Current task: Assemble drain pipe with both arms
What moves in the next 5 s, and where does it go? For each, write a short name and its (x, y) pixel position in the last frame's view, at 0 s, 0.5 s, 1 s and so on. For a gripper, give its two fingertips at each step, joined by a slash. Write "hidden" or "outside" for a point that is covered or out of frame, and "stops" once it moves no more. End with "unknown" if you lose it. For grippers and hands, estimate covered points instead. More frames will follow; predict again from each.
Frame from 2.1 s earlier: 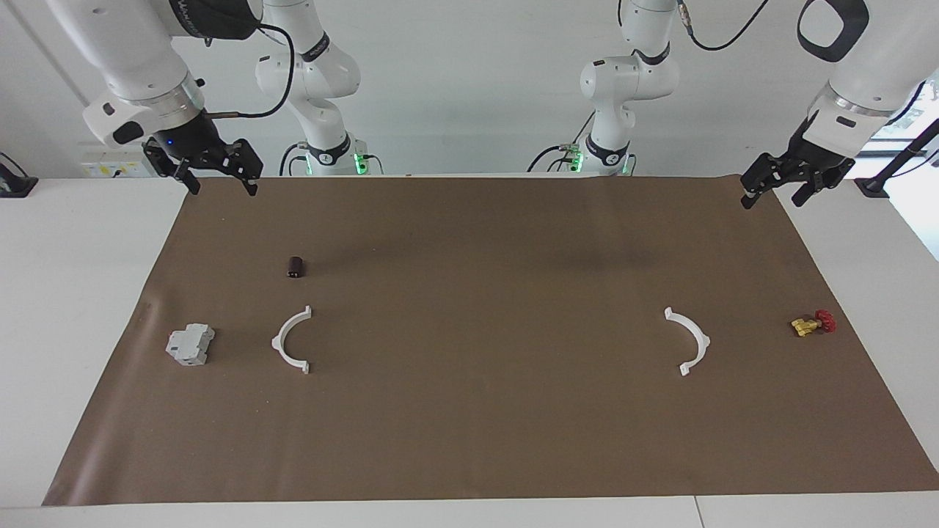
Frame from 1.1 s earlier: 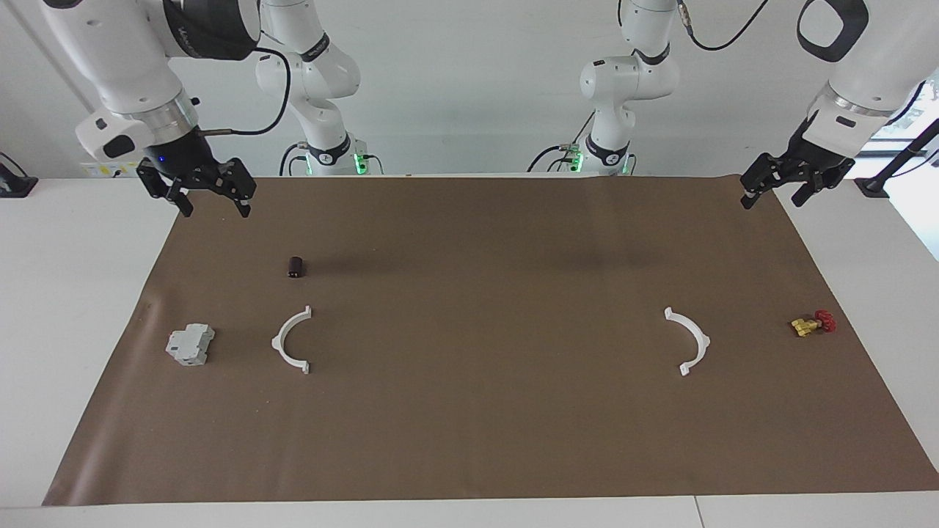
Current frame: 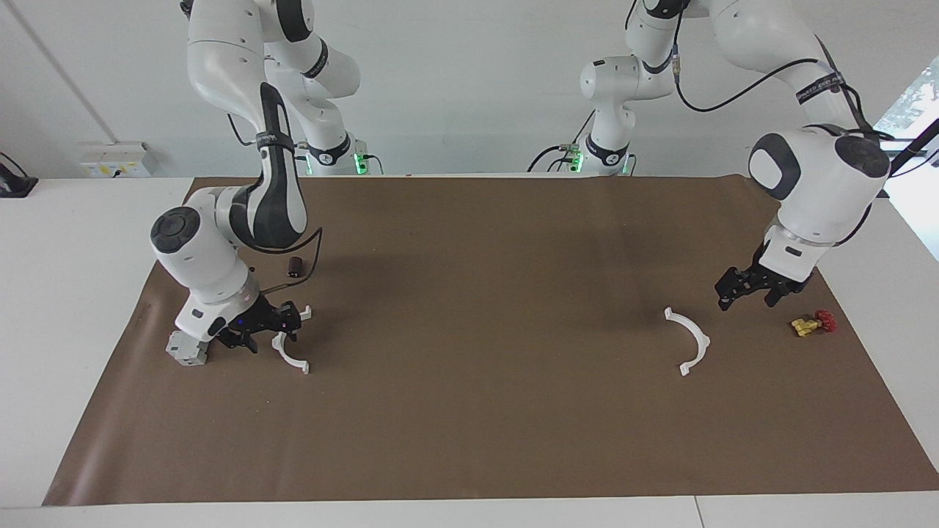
white half-ring pipe clamp: (292, 339) (292, 339) (292, 339) (292, 337) (296, 332) (344, 324) (422, 317) (479, 318) (477, 326) stops
white half-ring pipe clamp: (688, 340) (688, 340) (688, 340) (688, 342) (687, 342) (689, 330) (665, 320) (608, 317) (556, 315) (533, 328) (521, 326)
robot's left gripper: (726, 307)/(769, 303) (708, 334)/(748, 330) (689, 346)/(721, 344) (697, 347)/(711, 346) (700, 346)/(709, 345) (707, 332)/(716, 331) (687, 319)/(696, 318) (625, 317)/(634, 315) (568, 317)/(577, 316) (546, 331)/(554, 331) (532, 327)/(541, 327)
robot's right gripper: (254, 349)/(292, 338) (260, 349)/(290, 340) (264, 348)/(289, 341) (269, 347)/(287, 342) (274, 345)/(283, 343) (317, 333)/(327, 331) (423, 312)/(433, 312) (459, 320)/(468, 319) (457, 329)/(466, 329) (456, 328)/(469, 327) (440, 327)/(481, 324)

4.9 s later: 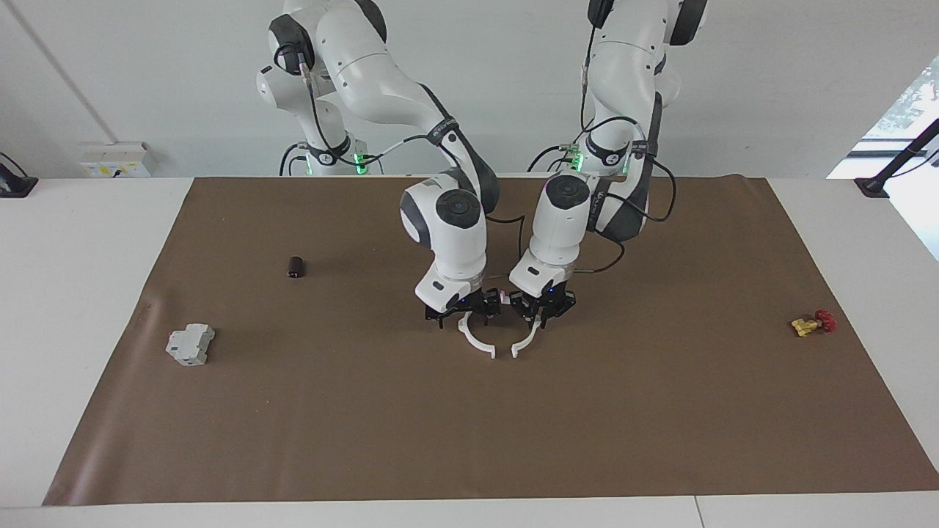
robot's left gripper: (532, 327)/(541, 327) (528, 331)/(537, 331) (526, 334)/(535, 334) (519, 331)/(528, 331) (519, 331)/(527, 331) (518, 331)/(527, 331) (518, 330)/(526, 331) (517, 330)/(526, 331) (508, 328)/(536, 329) (530, 329)/(571, 327) (631, 316)/(675, 310)
robot's right gripper: (443, 327)/(482, 324) (383, 333)/(427, 330) (318, 311)/(365, 309) (248, 262)/(299, 260) (215, 213)/(267, 211) (216, 200)/(268, 198) (219, 212)/(270, 209) (220, 218)/(271, 215) (214, 217)/(265, 215) (205, 215)/(256, 214) (194, 209)/(246, 209)

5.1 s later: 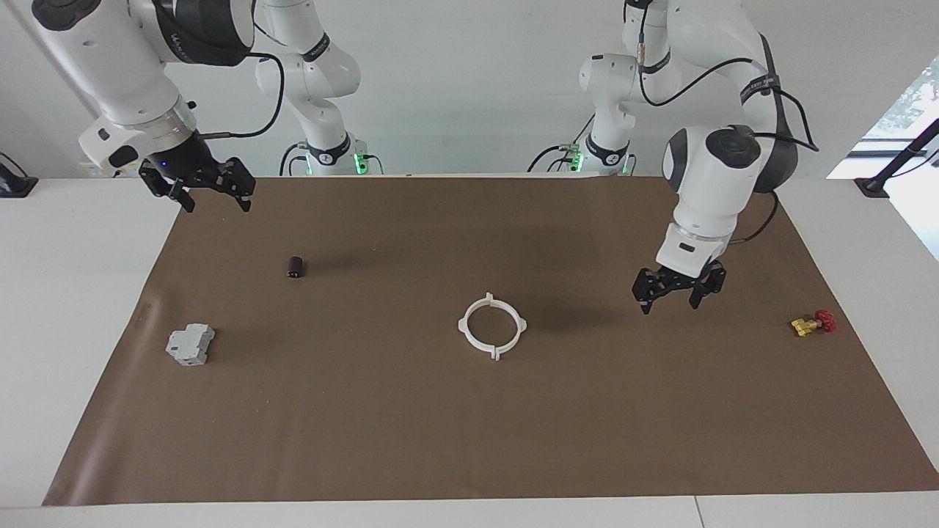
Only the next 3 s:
robot's left gripper: (648, 311)/(693, 306) (700, 278)/(747, 276) (728, 253)/(775, 251) (746, 239)/(794, 237) (748, 227)/(795, 226) (741, 217)/(788, 215) (742, 215)/(788, 212)

